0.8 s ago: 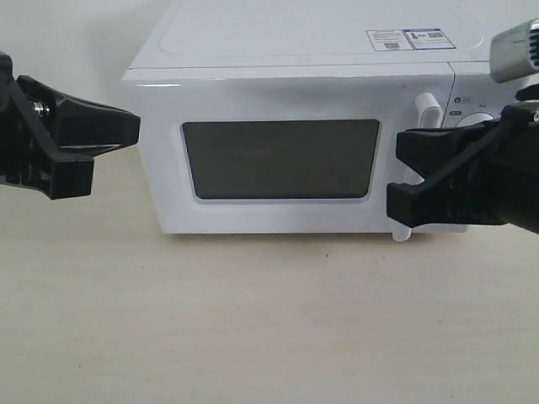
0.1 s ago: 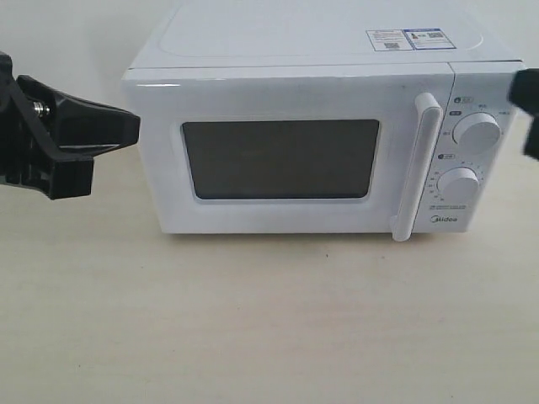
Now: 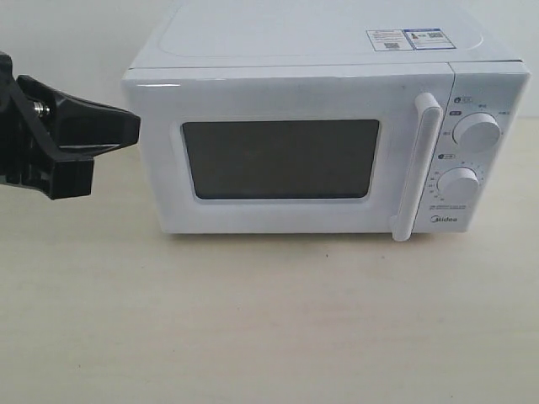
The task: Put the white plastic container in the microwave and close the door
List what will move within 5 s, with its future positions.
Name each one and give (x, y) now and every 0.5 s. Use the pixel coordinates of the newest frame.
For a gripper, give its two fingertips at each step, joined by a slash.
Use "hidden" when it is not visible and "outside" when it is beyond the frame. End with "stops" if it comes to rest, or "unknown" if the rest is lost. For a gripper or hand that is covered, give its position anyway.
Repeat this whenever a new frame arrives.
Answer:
robot's left gripper: (139, 127)/(142, 129) (139, 127)/(142, 129) (139, 127)/(142, 129) (139, 127)/(142, 129) (139, 127)/(142, 129) (139, 127)/(142, 129) (139, 127)/(142, 129) (139, 127)/(142, 129) (25, 51)/(28, 53) outside outside

